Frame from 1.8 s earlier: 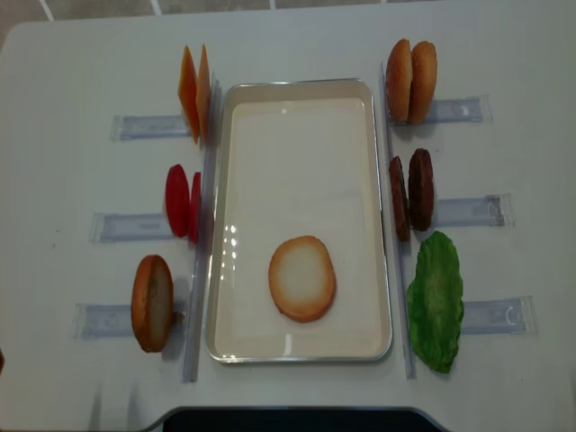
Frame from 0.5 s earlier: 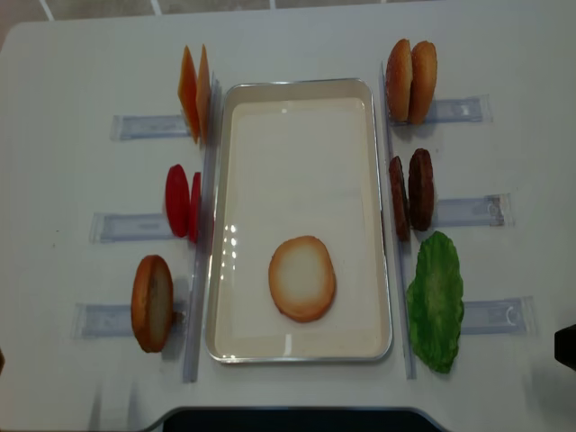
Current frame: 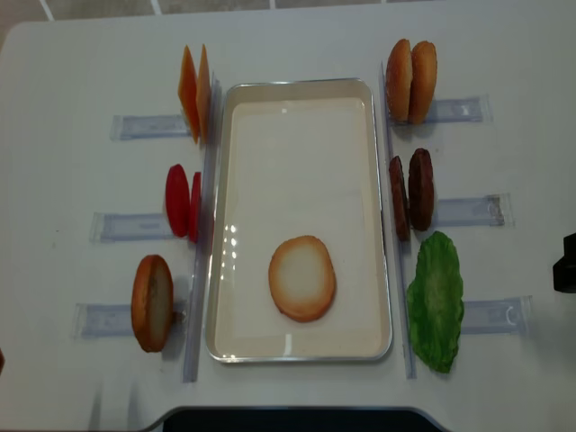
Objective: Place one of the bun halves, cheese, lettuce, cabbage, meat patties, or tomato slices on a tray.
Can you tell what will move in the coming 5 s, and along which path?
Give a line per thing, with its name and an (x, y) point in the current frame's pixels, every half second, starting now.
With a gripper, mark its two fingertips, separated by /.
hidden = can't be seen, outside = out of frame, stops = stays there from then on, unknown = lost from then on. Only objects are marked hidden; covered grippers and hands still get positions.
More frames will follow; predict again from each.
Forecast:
green lettuce leaf: (441, 291) (441, 291) (441, 291) (441, 291) (440, 291) (436, 287) (409, 262) (318, 254) (272, 263) (254, 279) (256, 286)
black robot gripper: (555, 287)/(574, 293) (501, 289)/(520, 299) (437, 277)/(454, 298) (417, 273)/(444, 296) (425, 276)/(445, 292) (430, 279)/(443, 287) (413, 249)/(427, 258) (329, 244)/(335, 251) (285, 250)/(289, 259) (265, 264)/(270, 273) (266, 271)/(270, 280)

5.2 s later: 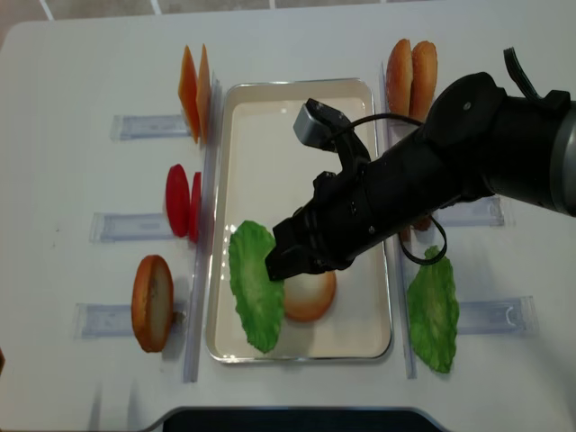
green lettuce leaf: (256, 285) (276, 261) (278, 261) (277, 264) (280, 264) (284, 264) (288, 266) (293, 269) (298, 271) (302, 276) (302, 276)
black robot gripper: (267, 270)/(272, 279) (284, 246)/(288, 256) (288, 246)/(292, 255) (288, 249)/(292, 257) (290, 249)/(295, 258) (293, 249)/(297, 258) (301, 250)/(305, 260) (309, 250)/(313, 261) (312, 240)/(318, 252) (347, 222)/(355, 233) (444, 197)/(452, 217)

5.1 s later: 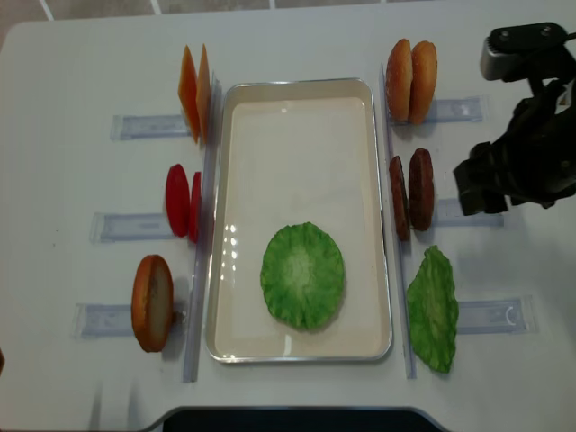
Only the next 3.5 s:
black robot gripper: (459, 193)/(467, 214) (552, 188)/(563, 230) outside outside outside outside outside outside

